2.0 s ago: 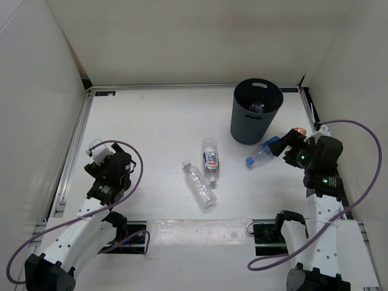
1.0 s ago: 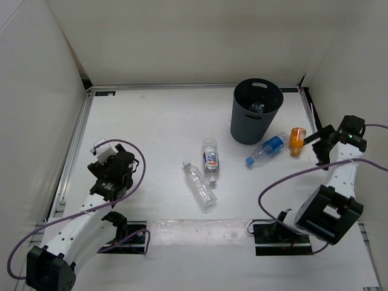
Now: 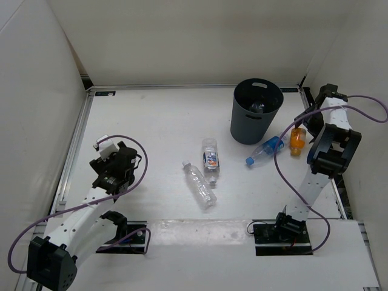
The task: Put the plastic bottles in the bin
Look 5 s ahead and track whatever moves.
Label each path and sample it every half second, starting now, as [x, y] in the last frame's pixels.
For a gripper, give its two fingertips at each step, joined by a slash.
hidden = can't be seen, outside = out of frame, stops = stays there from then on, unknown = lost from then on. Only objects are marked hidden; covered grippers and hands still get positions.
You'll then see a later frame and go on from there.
small orange bottle: [297, 141] [296, 136] [294, 137] [295, 139] [295, 139] [290, 139] [292, 142] [292, 142] [291, 144] [309, 130] [296, 89]
robot's right gripper: [297, 130]/[310, 143] [295, 133]/[301, 140] [288, 134]/[300, 145] [289, 136]/[303, 144] [288, 138]/[303, 144] [284, 139]/[297, 143] [285, 143]/[299, 148] [285, 143]/[298, 148] [284, 146]/[298, 150] [300, 132]/[314, 139] [286, 79]/[301, 85]

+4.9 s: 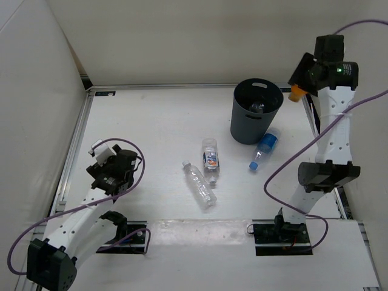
small orange bottle: [300, 89] [269, 93] [255, 112] hidden hidden hidden hidden hidden hidden hidden hidden
bottle with blue cap and label: [266, 149] [266, 149] [266, 149] [266, 149] [266, 149] [266, 148] [265, 148] [263, 147] [271, 146] [288, 113] [287, 73]
robot's right gripper: [292, 85]/[308, 92] [258, 86]/[272, 90] [251, 86]/[270, 92] [319, 94]/[333, 113] [281, 128]/[290, 144] [264, 131]/[276, 145] [259, 138]/[272, 150] [262, 140]/[270, 146] [270, 143]/[277, 150] [298, 110]/[305, 119] [295, 53]/[305, 61]

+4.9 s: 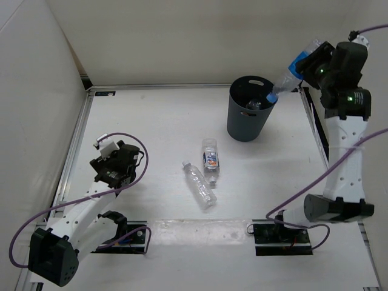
bottle with blue cap and label: [294, 71] [269, 79] [255, 90] [257, 99] [260, 102] stops
clear unlabelled bottle: [200, 185] [200, 185] [200, 185] [200, 185] [200, 185] [200, 185] [200, 185] [199, 185] [196, 146] [210, 100] [230, 73]
robot's left gripper: [103, 168]/[121, 155] [103, 167]/[121, 154] [103, 167]/[121, 154] [100, 167]/[117, 153] [137, 150]/[157, 142] [168, 159]/[188, 152] [185, 179]/[204, 170] [190, 180]/[204, 173] [181, 148]/[197, 143] [200, 70]/[219, 73] [228, 63]/[246, 69]
robot's right gripper: [298, 63]/[308, 71] [261, 59]/[273, 63] [251, 81]/[264, 85] [266, 88]/[287, 96] [272, 112]/[294, 118] [269, 120]/[290, 126] [276, 122]/[296, 129] [275, 124]/[295, 131] [275, 125]/[295, 132] [275, 125]/[294, 132] [271, 130]/[289, 137]

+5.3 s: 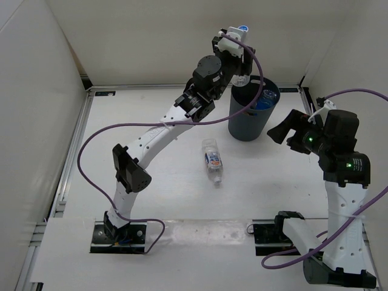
clear unlabelled bottle: [241, 60] [250, 72] [252, 92] stops
clear bottle with printed label: [213, 161] [213, 161] [213, 161] [213, 161] [213, 161] [213, 163] [211, 164] [214, 123] [227, 71] [249, 83] [254, 95]
robot's left gripper: [234, 44]/[254, 51] [245, 58]/[263, 64] [241, 74]/[262, 81] [218, 46]/[246, 54] [186, 114]/[208, 112] [199, 153]/[218, 150] [203, 158]/[219, 155] [203, 117]/[221, 117] [213, 48]/[237, 52] [239, 68]/[258, 75] [234, 71]/[256, 80]
robot's right gripper: [268, 132]/[287, 139] [267, 133]/[285, 140] [267, 133]/[285, 140] [266, 133]/[284, 140] [260, 136]/[278, 141] [262, 136]/[281, 142] [264, 137]/[282, 143] [267, 137]/[284, 143] [267, 138]/[284, 144] stops

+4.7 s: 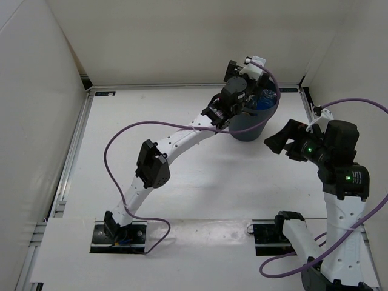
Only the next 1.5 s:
clear bottle with printed label: [253, 92] [255, 96] [257, 100] [257, 100]
robot's left gripper: [238, 68]/[260, 76] [218, 65]/[242, 74] [131, 111]/[159, 112] [105, 144]/[129, 135]

